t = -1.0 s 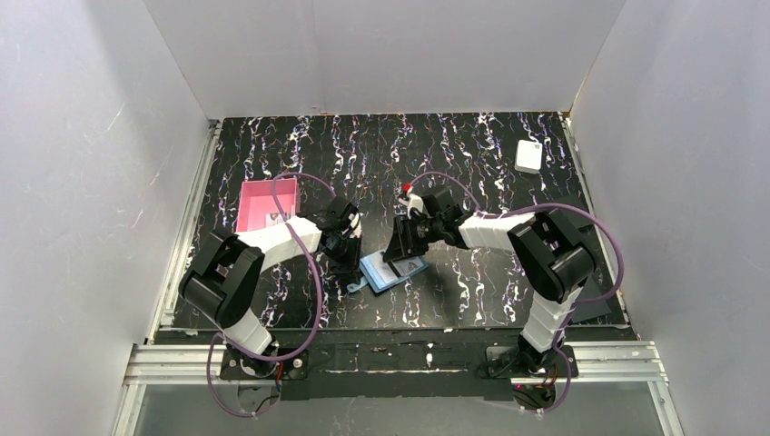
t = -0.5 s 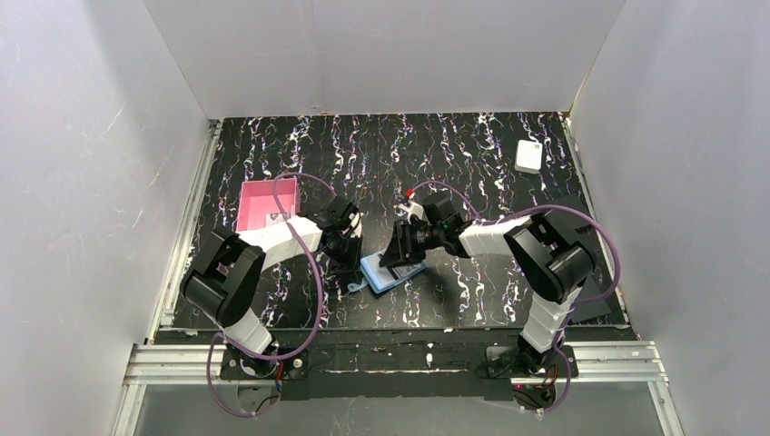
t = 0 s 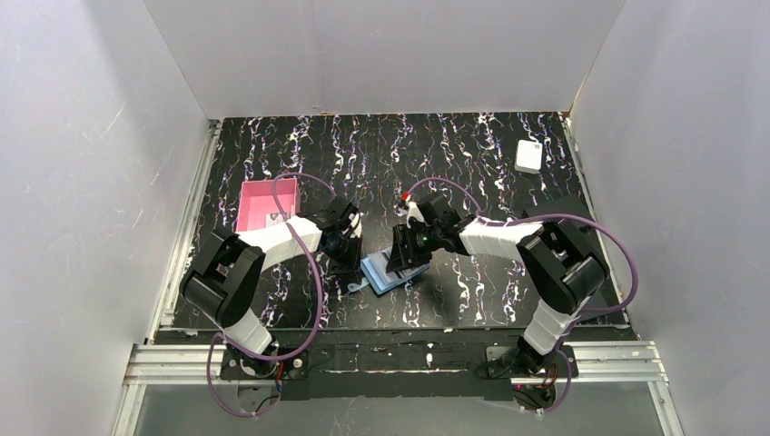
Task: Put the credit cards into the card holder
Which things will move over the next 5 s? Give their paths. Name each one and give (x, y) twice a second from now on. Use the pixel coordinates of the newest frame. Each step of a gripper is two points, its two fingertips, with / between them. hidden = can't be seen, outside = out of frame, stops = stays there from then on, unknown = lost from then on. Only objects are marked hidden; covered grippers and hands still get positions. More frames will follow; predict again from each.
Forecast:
robot's left gripper: (361, 282)/(361, 282) (366, 269)/(368, 269) (376, 274)/(376, 274) (376, 278)/(376, 278) (376, 278)/(376, 278) (365, 280)/(366, 280) (365, 282)/(365, 282) (361, 277)/(365, 278) (349, 285)/(365, 286) (363, 282)/(372, 281) (365, 285)/(365, 285)
robot's right gripper: (387, 270)/(399, 268) (389, 269)/(402, 267) (391, 268)/(401, 267) (390, 268)/(400, 267) (389, 271)/(397, 271) (391, 268)/(401, 267) (383, 268)/(391, 264) (382, 267)/(395, 261) (394, 251)/(413, 245) (420, 250)/(429, 249) (417, 255)/(424, 254)

